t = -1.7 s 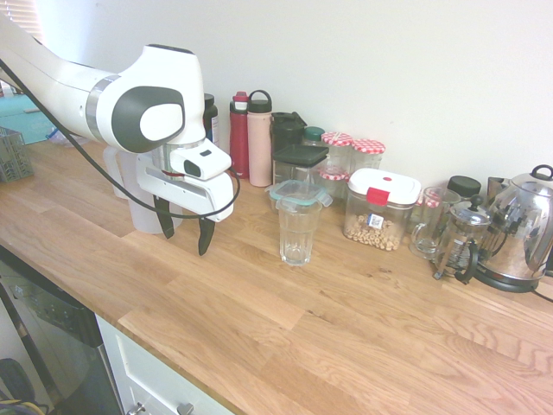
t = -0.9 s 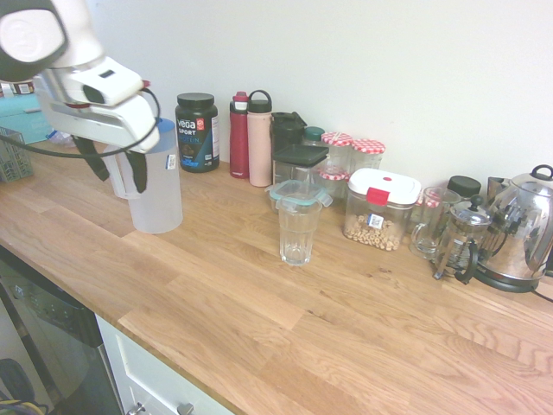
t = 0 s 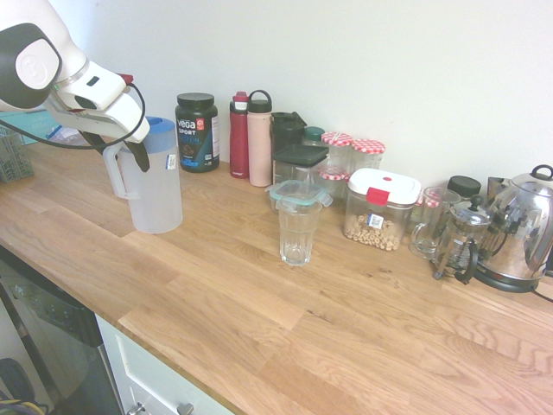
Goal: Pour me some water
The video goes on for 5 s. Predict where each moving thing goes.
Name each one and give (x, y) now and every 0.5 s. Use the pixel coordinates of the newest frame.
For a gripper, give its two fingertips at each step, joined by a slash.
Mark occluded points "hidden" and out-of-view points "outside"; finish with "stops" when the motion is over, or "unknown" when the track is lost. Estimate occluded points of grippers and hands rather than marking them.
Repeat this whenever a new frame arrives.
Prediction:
translucent pitcher with blue lid: (149, 176) (149, 176) (151, 175) (150, 171) (142, 172) (136, 194) (170, 226) (228, 233) (284, 234) (314, 236) (325, 245)
gripper: (145, 165)/(114, 157) (139, 164)/(113, 158) (134, 166)/(119, 162) (129, 164)/(126, 164) (121, 146)/(117, 145) (126, 177)/(121, 176) (184, 216)/(179, 216) (258, 220)/(253, 220) (286, 220)/(280, 220) (350, 238)/(344, 238) (357, 217)/(353, 218)

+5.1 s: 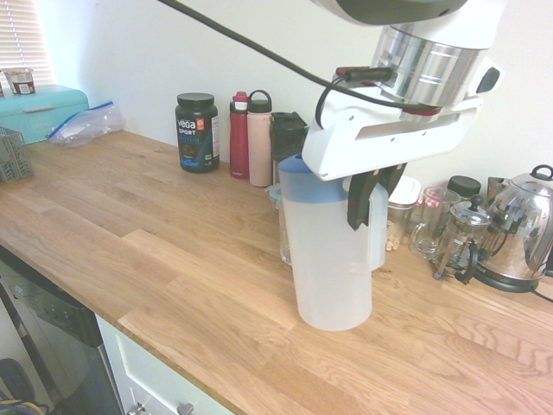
translucent pitcher with blue lid: (329, 241) (353, 250) (366, 236) (370, 232) (374, 227) (365, 222) (306, 215) (248, 207) (199, 185) (158, 152) (148, 146)
gripper: (361, 215)/(357, 216) (372, 215)/(368, 217) (378, 198)/(375, 199) (382, 184)/(380, 186) (376, 183)/(373, 185) (369, 182)/(367, 185) (365, 174)/(363, 177) (310, 185)/(306, 187) (192, 157)/(186, 158) (149, 145)/(144, 144) (121, 125)/(117, 125)

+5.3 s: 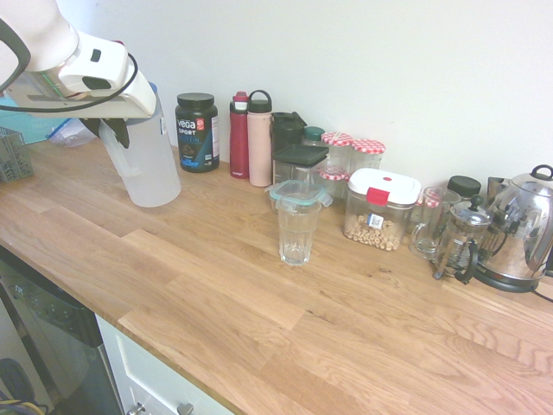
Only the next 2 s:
translucent pitcher with blue lid: (143, 144) (151, 168) (155, 170) (160, 170) (163, 170)
gripper: (124, 143)/(120, 143) (135, 167)/(131, 167) (136, 170)/(133, 170) (138, 172)/(129, 172) (144, 172)/(119, 171)

